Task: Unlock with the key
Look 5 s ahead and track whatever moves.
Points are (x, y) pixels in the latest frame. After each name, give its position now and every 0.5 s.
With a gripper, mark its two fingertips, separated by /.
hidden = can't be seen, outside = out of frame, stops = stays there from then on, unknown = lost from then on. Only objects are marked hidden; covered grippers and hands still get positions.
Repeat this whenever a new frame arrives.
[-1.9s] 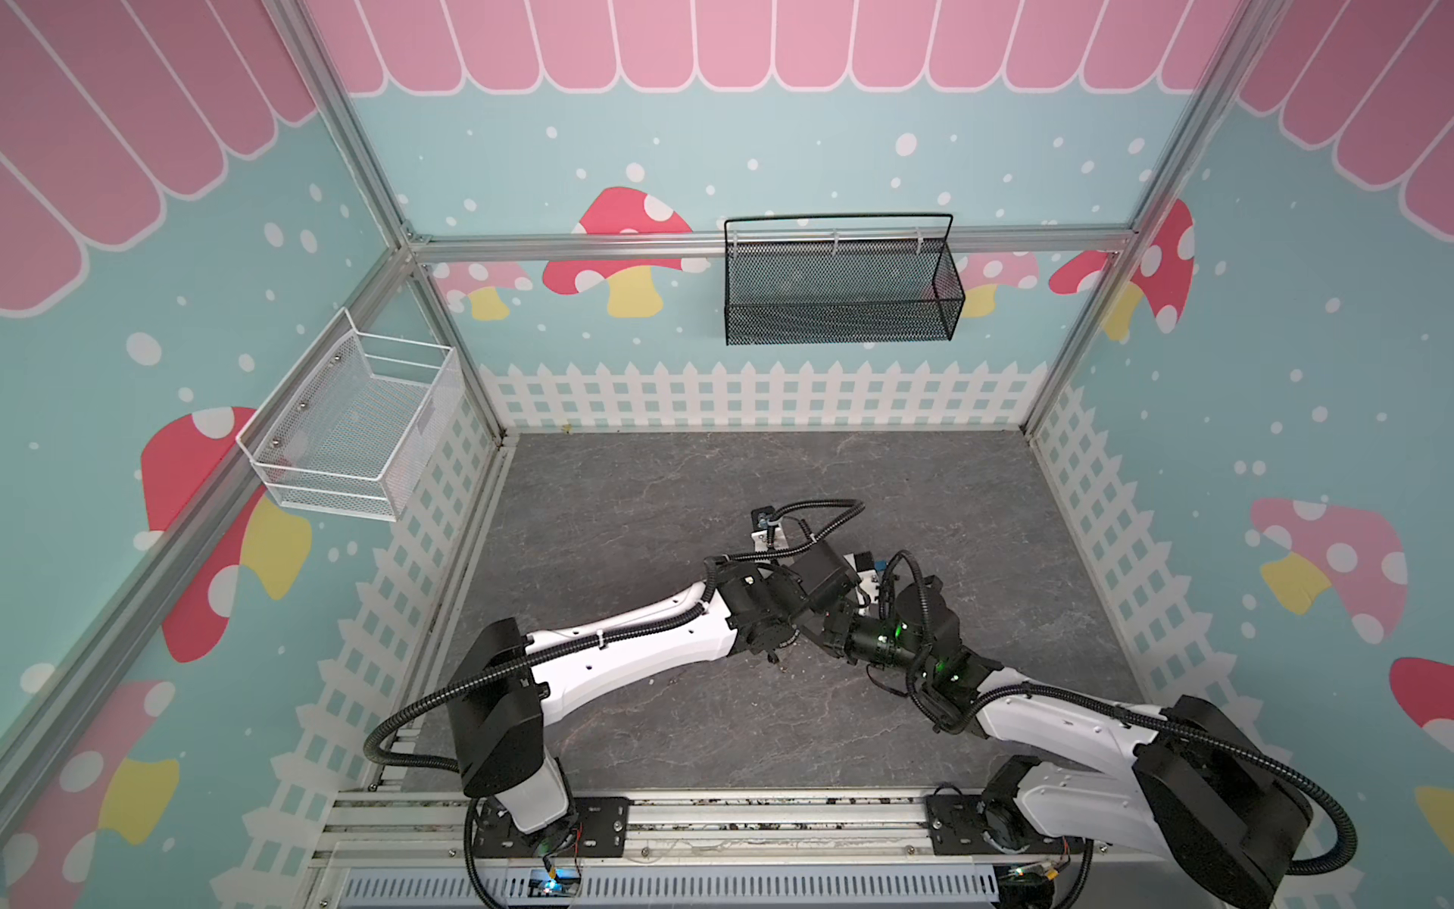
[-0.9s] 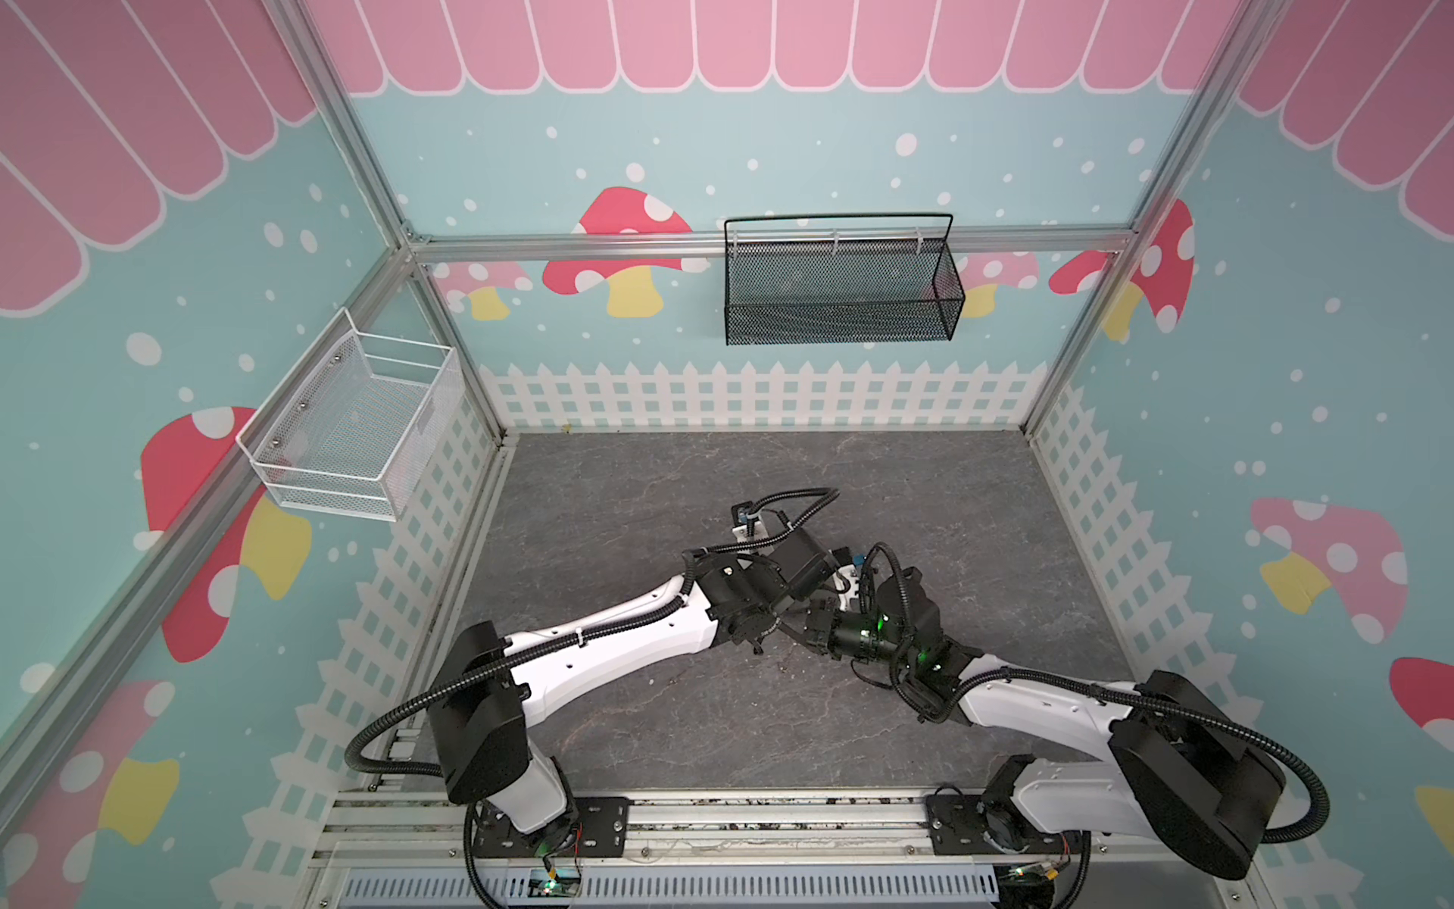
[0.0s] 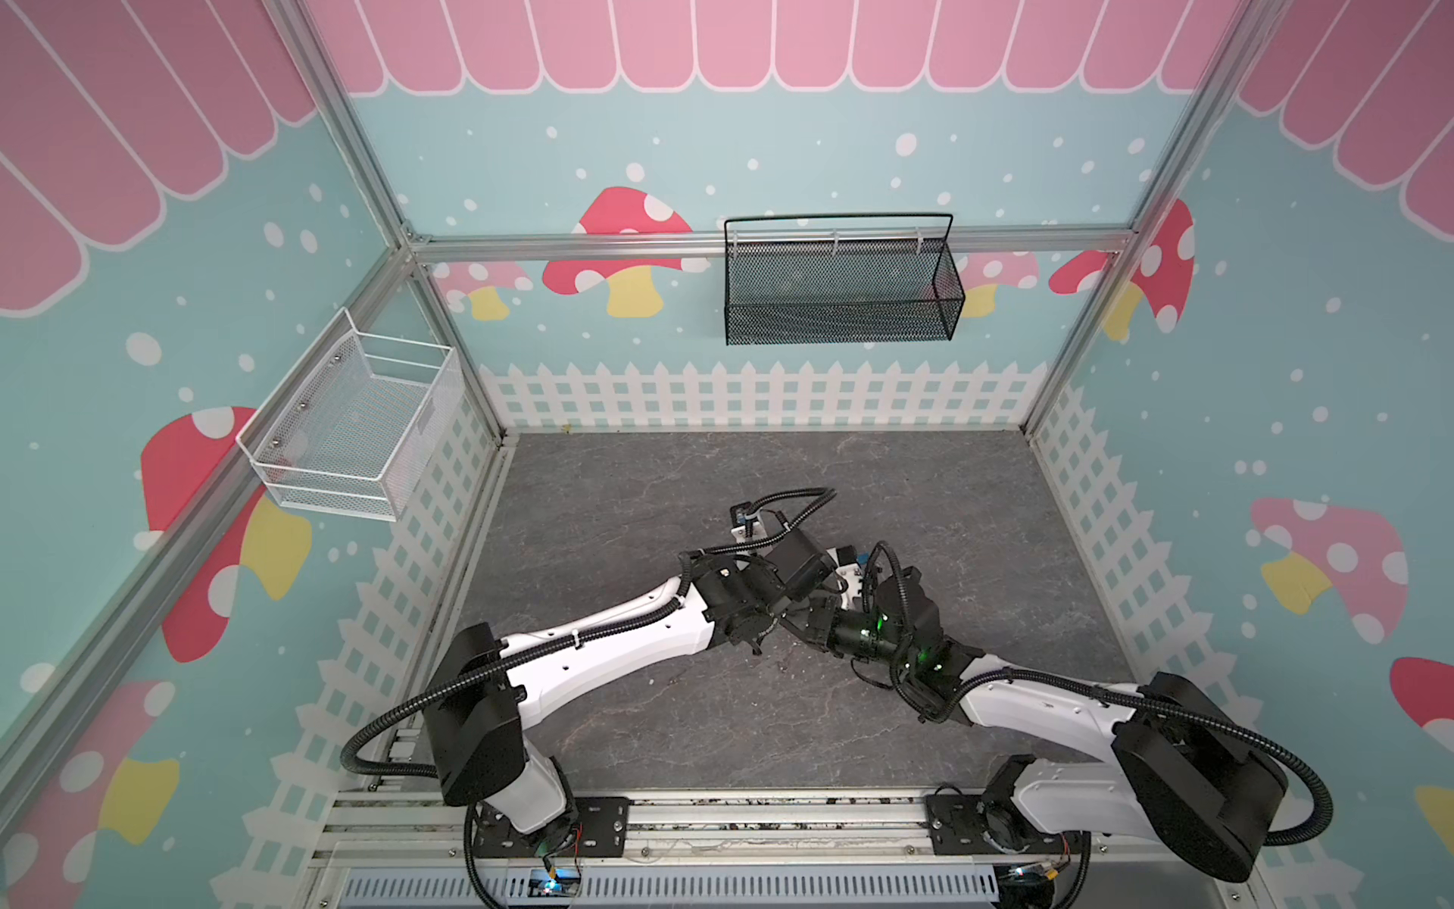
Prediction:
robot's left gripper: (767, 579)/(783, 574) (772, 575)/(788, 571) (773, 574)/(789, 569) (780, 578)/(796, 575) (792, 577)/(808, 574) (797, 582)/(813, 579) (788, 575)/(803, 570) (801, 561)/(803, 561) (792, 564)/(811, 558) (778, 560)/(808, 552) (771, 542)/(814, 529)
robot's right gripper: (772, 612)/(773, 612) (779, 607)/(780, 607) (779, 600)/(779, 600) (785, 601)/(786, 601) (798, 597)/(798, 597) (801, 603)/(802, 603) (791, 598)/(791, 598) (791, 586)/(791, 586) (796, 578)/(796, 578) stops

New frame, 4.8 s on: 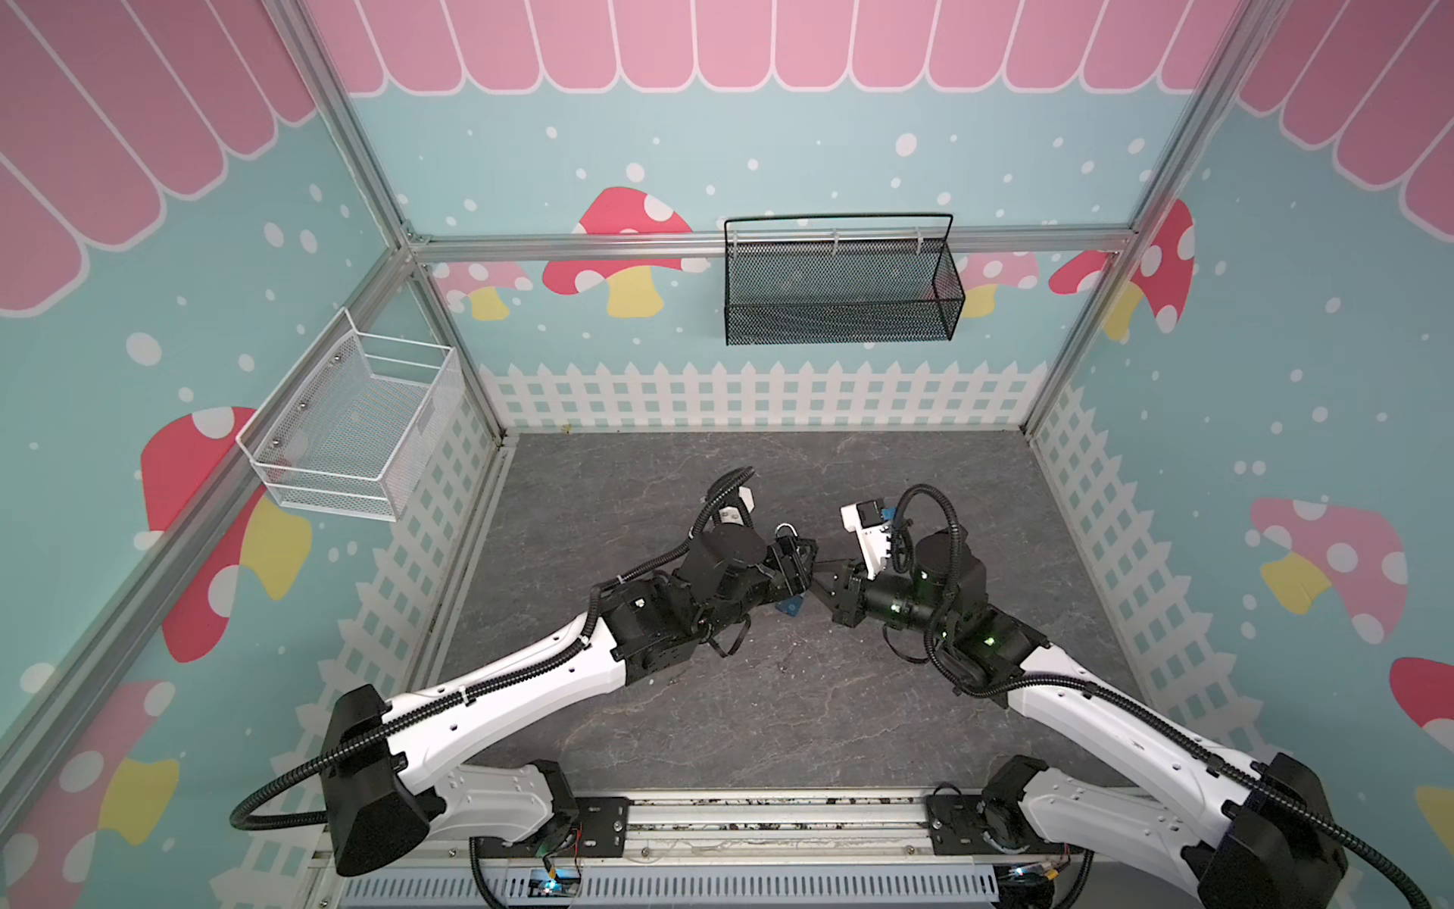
robot's left gripper: (775, 556)/(814, 545) (774, 545)/(816, 534) (777, 547)/(809, 536) (782, 543)/(807, 531) (789, 540)/(807, 529) (792, 544)/(806, 535) (789, 541)/(803, 532) (780, 530)/(793, 520) (786, 527)/(799, 517) stops

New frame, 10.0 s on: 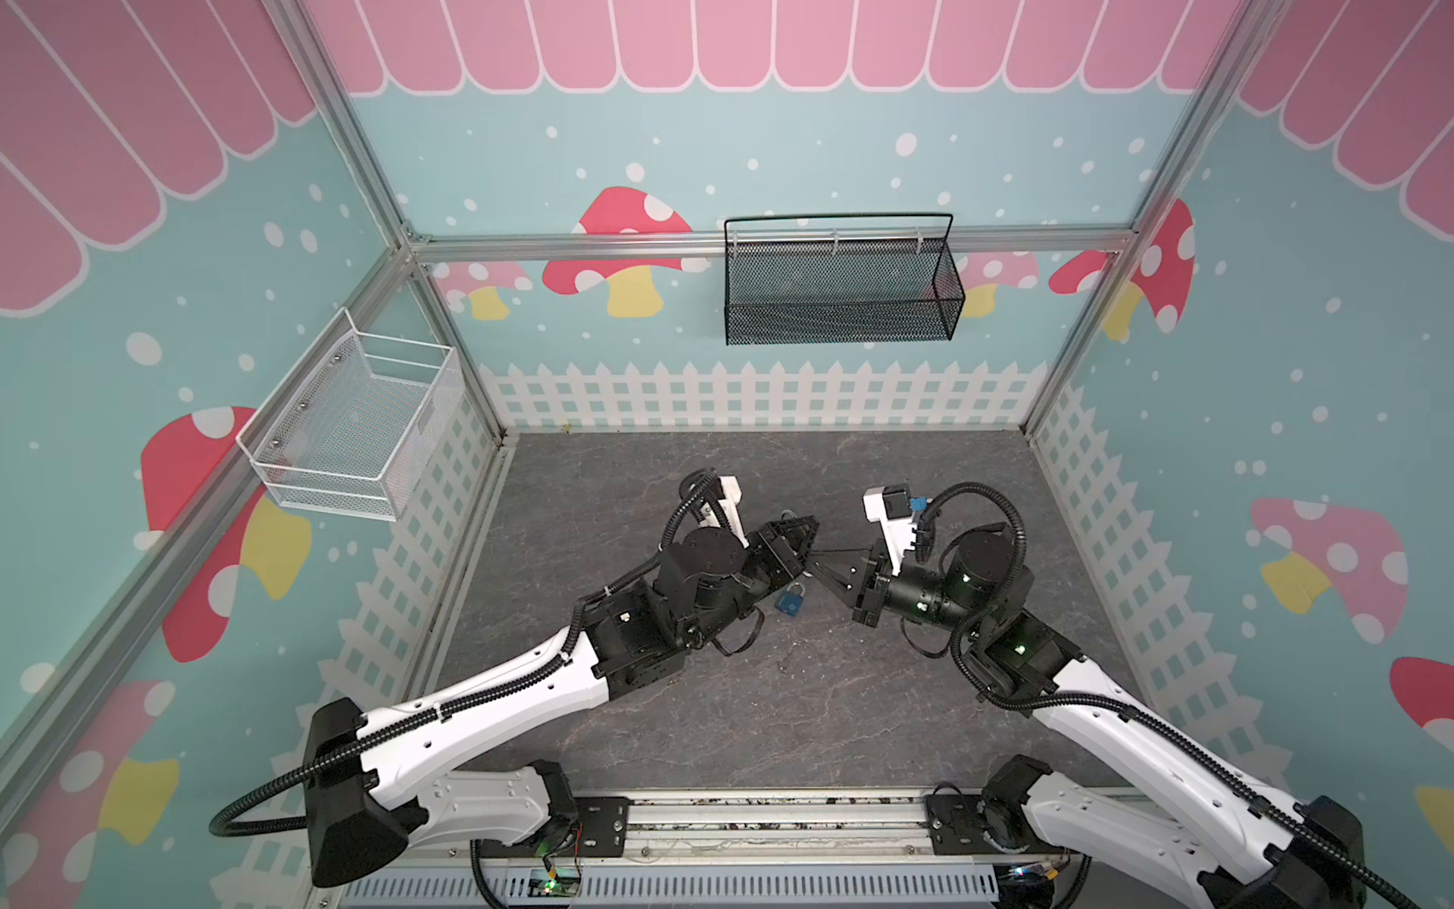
robot's left gripper: (804, 534)/(816, 526) (808, 530)/(817, 523) (812, 528)/(817, 525) (775, 526)/(807, 509) (783, 525)/(815, 513) (796, 522)/(819, 511) stops

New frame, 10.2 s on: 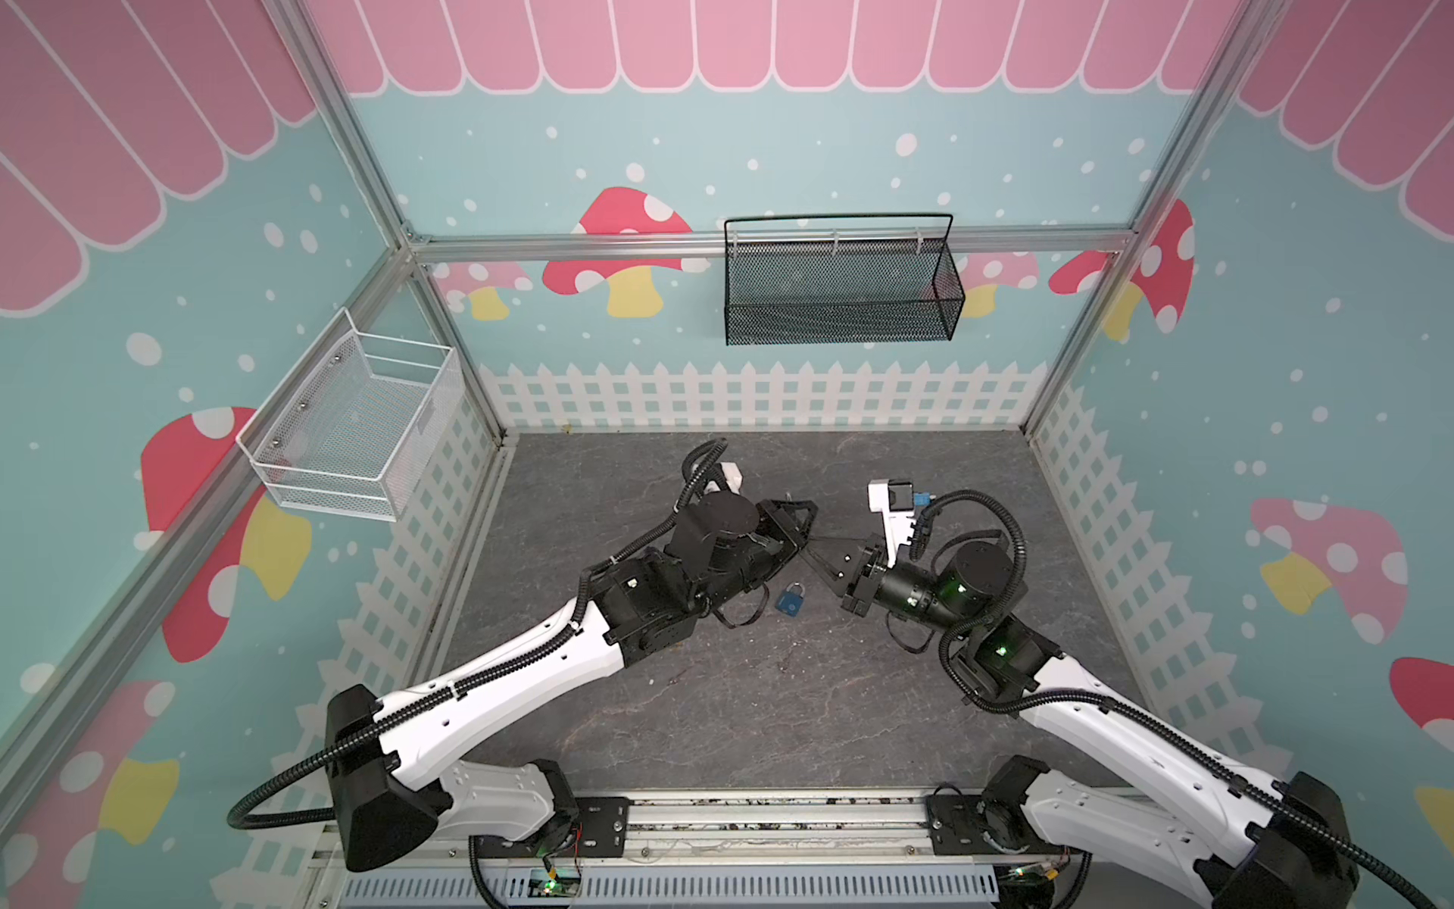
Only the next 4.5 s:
black padlock: (797, 518) (804, 527) (806, 537) (808, 552) (811, 566) (809, 566) (809, 566) (813, 554) (825, 545) (838, 534)
robot's left gripper: (805, 521)/(815, 510) (817, 531)/(827, 523) (821, 530)/(823, 528) (815, 538)/(818, 539) (827, 561)/(830, 564) (836, 569)/(839, 572) (839, 573)/(841, 577) (829, 559)/(839, 573) (794, 529)/(833, 566) (819, 523)/(850, 545)
robot's right gripper: (796, 543)/(796, 543) (813, 550)/(813, 549) (824, 548)/(824, 548) (839, 541)/(853, 530) (819, 539)/(834, 525) (813, 558)/(816, 546) (813, 558)/(813, 553) (816, 544)/(817, 542) (826, 526)/(827, 525) (830, 517)/(832, 516)

